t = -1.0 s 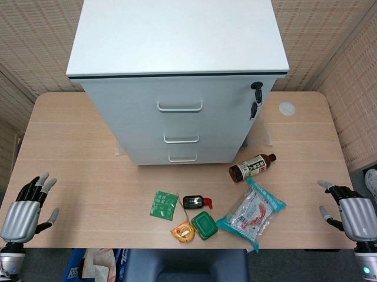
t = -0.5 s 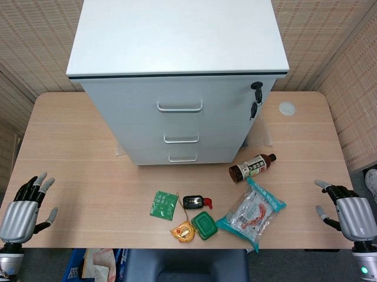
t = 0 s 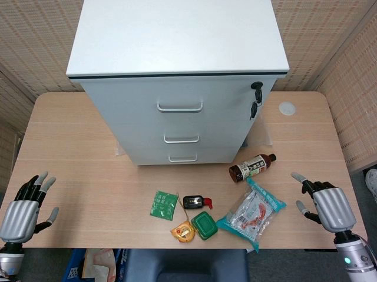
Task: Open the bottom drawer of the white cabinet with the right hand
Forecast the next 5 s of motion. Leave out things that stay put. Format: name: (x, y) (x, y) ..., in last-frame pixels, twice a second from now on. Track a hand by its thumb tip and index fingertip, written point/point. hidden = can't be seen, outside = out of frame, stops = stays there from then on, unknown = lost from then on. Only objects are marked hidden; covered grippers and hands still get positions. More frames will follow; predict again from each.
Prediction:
white cabinet drawer with handle: (183, 156) (183, 156) (183, 156) (183, 156) (183, 156) (183, 156) (183, 156) (183, 158) (183, 161) (183, 164) (183, 167)
right robot hand: (297, 202)/(292, 174) (259, 194)/(246, 168) (237, 183)/(223, 162) (220, 179)/(205, 160) (210, 178)/(196, 159) (205, 176)/(192, 158) (203, 176)/(191, 159) (203, 179)/(191, 163) (205, 186)/(192, 169) (207, 193)/(192, 175) (208, 200)/(192, 181)

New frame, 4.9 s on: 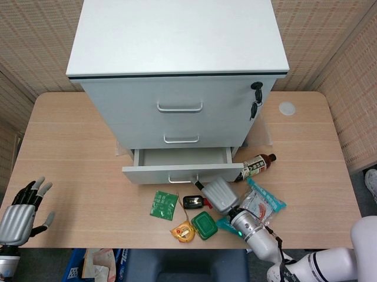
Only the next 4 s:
white cabinet drawer with handle: (183, 166) (183, 169) (183, 171) (183, 173) (183, 177) (183, 180) stops
right robot hand: (209, 199)/(192, 180) (208, 204)/(191, 185) (207, 207)/(191, 188) (207, 211)/(190, 193) (207, 219)/(190, 202) (207, 227)/(188, 209) (213, 224)/(192, 202) (272, 195)/(260, 167) (314, 200)/(313, 165)

